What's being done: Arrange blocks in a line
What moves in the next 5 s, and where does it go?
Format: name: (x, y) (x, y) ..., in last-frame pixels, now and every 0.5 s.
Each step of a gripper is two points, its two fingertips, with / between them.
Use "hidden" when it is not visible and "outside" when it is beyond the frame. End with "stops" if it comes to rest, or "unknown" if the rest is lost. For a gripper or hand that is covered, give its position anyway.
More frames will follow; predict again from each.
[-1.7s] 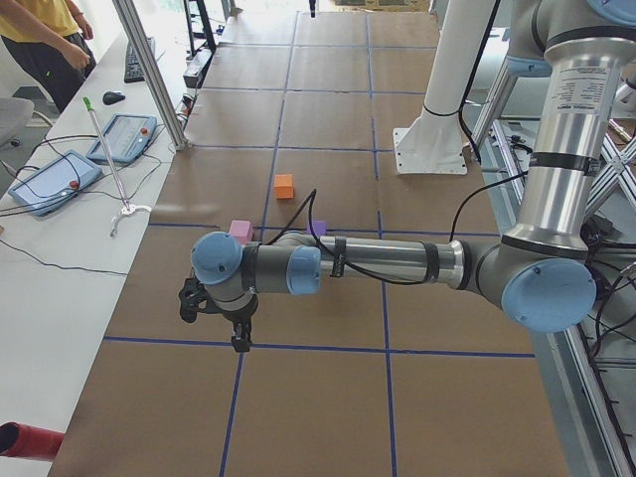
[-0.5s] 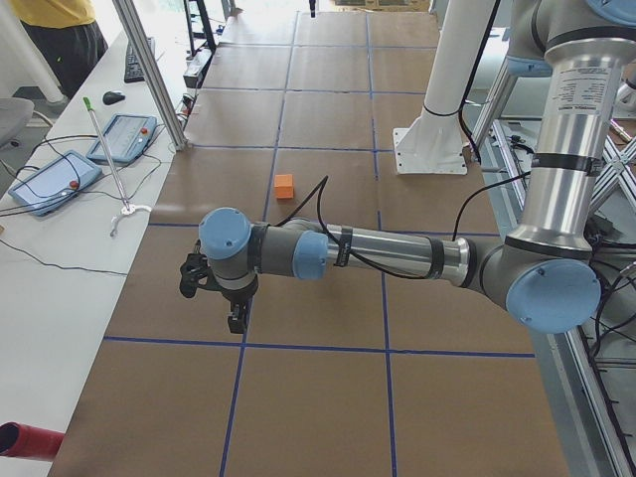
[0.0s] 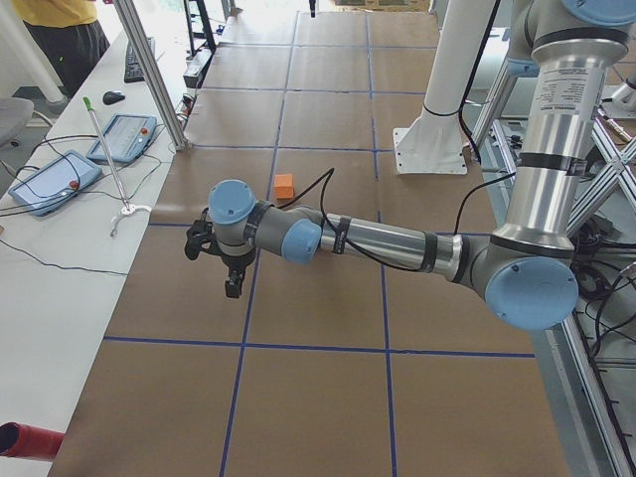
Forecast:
orange block: (284, 186) (284, 186) (284, 186) (284, 186) (284, 186) (284, 186) (284, 186) (284, 186) (279, 178) (277, 192) (276, 207)
robot's left gripper: (238, 294)/(246, 262) (245, 234)/(252, 208) (260, 193)/(266, 171) (271, 181)/(274, 162) (279, 187)/(280, 169) (283, 191)/(283, 173) (284, 196)/(284, 178) (283, 197)/(283, 183) (279, 187)/(279, 176) (269, 184)/(270, 172) (274, 218)/(276, 206)

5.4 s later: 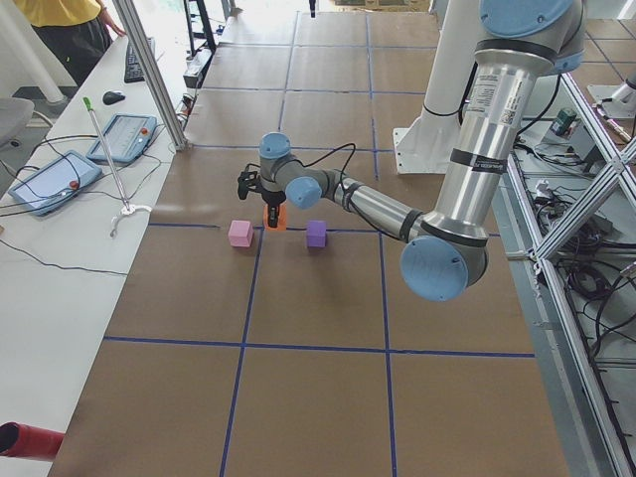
orange block: (274, 218) (275, 222) (275, 227) (276, 230) stops
robot's left gripper: (274, 228)/(275, 215) (271, 240)/(272, 227) (272, 241)/(273, 228) (275, 238)/(276, 226) (276, 241)/(277, 228) (277, 243)/(277, 230) (277, 245)/(278, 229) (276, 244)/(278, 222) (277, 237)/(279, 214) (261, 225)/(263, 200) (247, 241)/(257, 216)

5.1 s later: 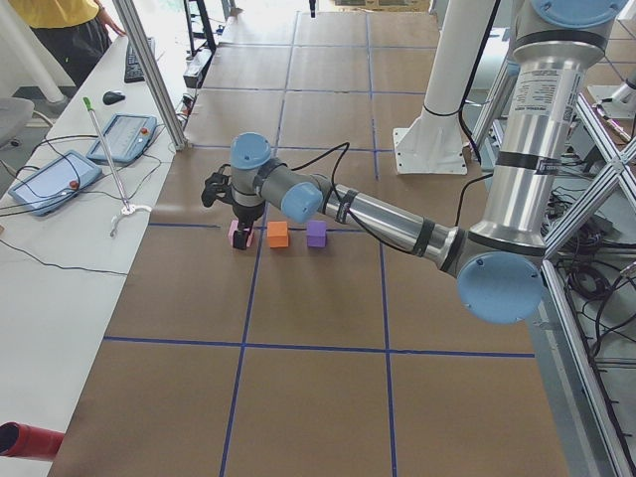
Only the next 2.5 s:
robot's left gripper: (243, 247)/(254, 221) (222, 301)/(239, 271) (228, 332)/(241, 297) (242, 347)/(252, 311) (245, 350)/(255, 313) (244, 355)/(252, 318)

